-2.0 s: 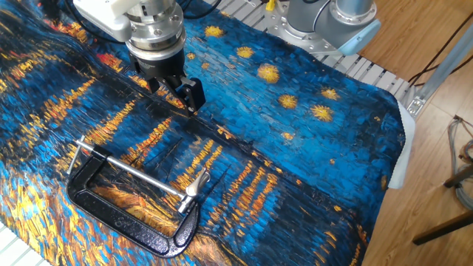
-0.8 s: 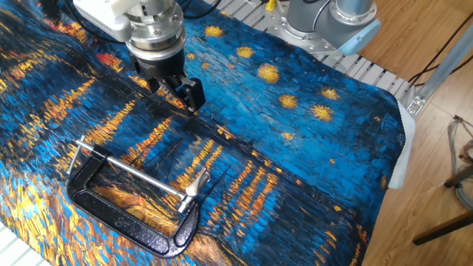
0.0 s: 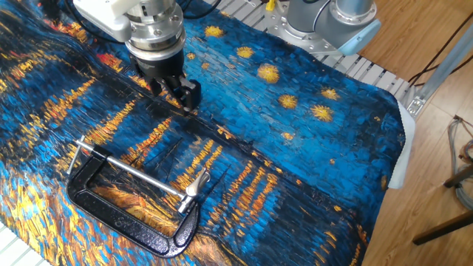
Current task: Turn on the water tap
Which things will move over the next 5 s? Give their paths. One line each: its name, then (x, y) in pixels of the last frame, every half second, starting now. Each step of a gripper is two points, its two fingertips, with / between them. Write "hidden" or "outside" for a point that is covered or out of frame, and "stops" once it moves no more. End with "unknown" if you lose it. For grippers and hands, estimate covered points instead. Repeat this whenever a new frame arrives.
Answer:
gripper: (173, 104)/(172, 104) (164, 105)/(163, 105) (163, 106)/(162, 105) (162, 106)/(162, 106) (168, 110)/(168, 110) (177, 124)/(177, 124) (186, 150)/(186, 150) (193, 166)/(193, 165) (198, 169)/(198, 168) (197, 164)/(197, 164) (212, 161)/(212, 161)

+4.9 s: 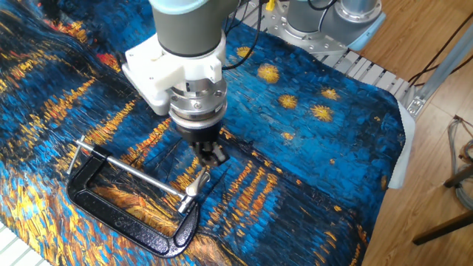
silver water tap with lever handle: (194, 190) (194, 190) (194, 190) (194, 190) (194, 189) (194, 189) (194, 189) (193, 189) (190, 192) (188, 198) (187, 199)
gripper: (204, 161)/(204, 161) (218, 168)/(217, 168) (219, 172)/(218, 172) (217, 169)/(217, 168) (213, 168)/(213, 168) (208, 168)/(207, 167) (201, 167)/(201, 167) (193, 171)/(192, 171) (185, 175)/(184, 174) (179, 181)/(178, 180) (177, 174)/(176, 173)

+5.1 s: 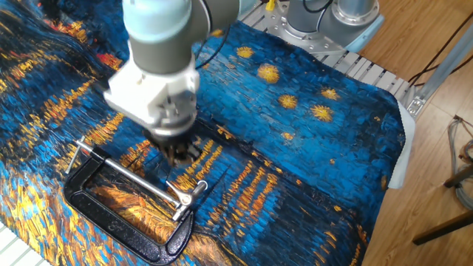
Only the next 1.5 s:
gripper: (175, 162)/(175, 162) (173, 137)/(173, 137) (171, 128)/(171, 127) (170, 128)/(169, 128)

